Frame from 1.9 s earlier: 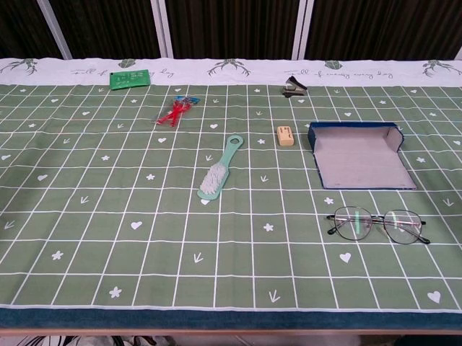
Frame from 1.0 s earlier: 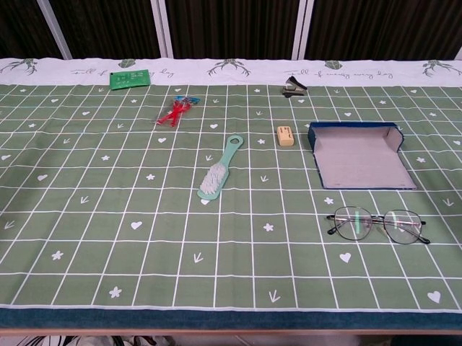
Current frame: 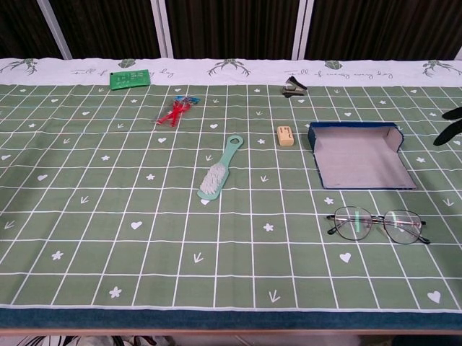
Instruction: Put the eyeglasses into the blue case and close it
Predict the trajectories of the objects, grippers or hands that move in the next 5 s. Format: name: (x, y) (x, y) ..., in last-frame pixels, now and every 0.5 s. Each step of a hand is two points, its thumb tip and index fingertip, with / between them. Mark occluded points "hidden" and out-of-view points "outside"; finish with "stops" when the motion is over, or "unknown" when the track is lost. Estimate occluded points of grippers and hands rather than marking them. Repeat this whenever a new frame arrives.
black wire-frame eyeglasses: (378, 225) (378, 225) (378, 225) (378, 225) (378, 224) (378, 224) (376, 225) (376, 203) (379, 163) (377, 147) (361, 145)
right robot hand: (461, 187)/(435, 144) (410, 210)/(393, 172) (391, 220)/(383, 194) (377, 223)/(374, 207) (373, 219)/(373, 210) (373, 218)/(373, 213) (371, 219)/(371, 215) (373, 197)/(372, 193) (376, 157)/(375, 154) (373, 142)/(372, 139) (357, 140)/(356, 137)

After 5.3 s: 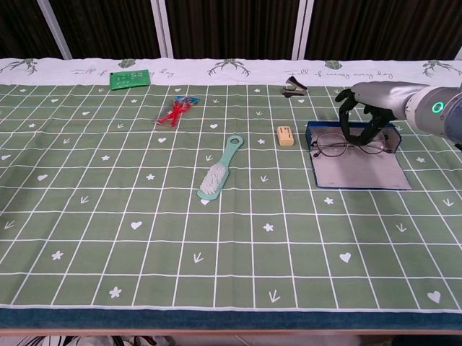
right robot hand: (348, 138)/(346, 136) (349, 135)/(349, 132) (355, 134)/(354, 132) (358, 136)/(357, 133) (361, 142)/(358, 135) (363, 141)/(352, 121) (374, 160)/(353, 122) (376, 174)/(354, 134) (377, 178)/(354, 140) (377, 180)/(354, 144) (376, 175)/(355, 143)

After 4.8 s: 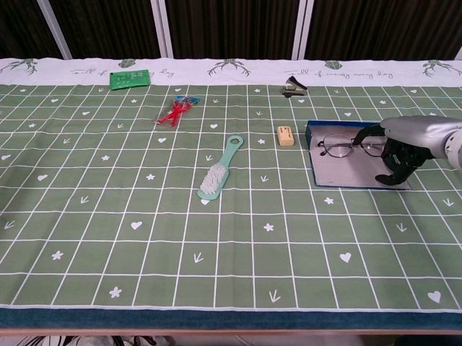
black wire-frame eyeglasses: (357, 146) (358, 138) stops
right robot hand: (376, 178)/(354, 145) (377, 169)/(357, 139) (375, 167)/(356, 134) (382, 170)/(359, 128) (390, 191)/(366, 141) (388, 201)/(365, 150) (377, 196)/(358, 148) (370, 194)/(353, 147) (365, 190)/(352, 150) (366, 187)/(354, 153) (367, 187)/(356, 156)

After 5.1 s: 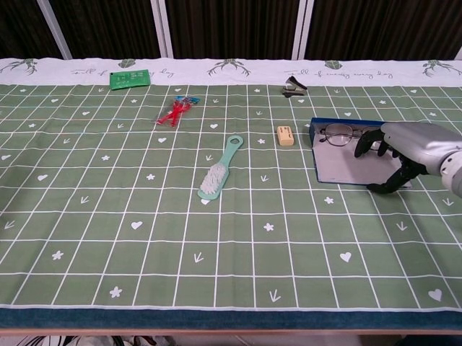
black wire-frame eyeglasses: (357, 136) (357, 134) (355, 128) (354, 125) (354, 125) (353, 125) (352, 128) (349, 139) (351, 145) (351, 140) hidden
blue folding glasses case: (359, 152) (358, 148) (357, 138) (356, 132) (356, 132) (356, 132) (355, 133) (354, 139) (356, 144) (355, 138) (354, 133)
right robot hand: (367, 187)/(356, 156) (366, 181)/(357, 154) (364, 164)/(357, 140) (365, 141)/(358, 120) (358, 147)/(356, 132) (357, 144)/(357, 133) (359, 144)/(358, 134) (363, 140)/(362, 130) (367, 140)/(368, 131) (364, 135)/(362, 124) (359, 124)/(359, 116)

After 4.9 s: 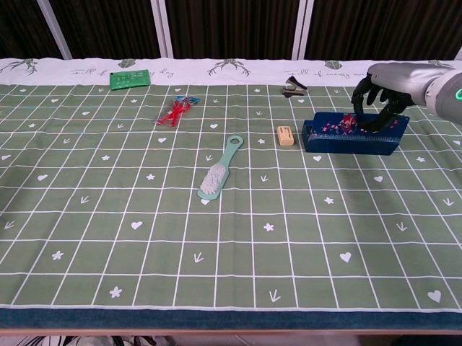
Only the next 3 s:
right robot hand: (359, 125)/(359, 117) (357, 119)/(358, 112) (354, 120)/(355, 112) (352, 117)/(347, 105) (350, 112)/(336, 88) (350, 110)/(337, 72) outside

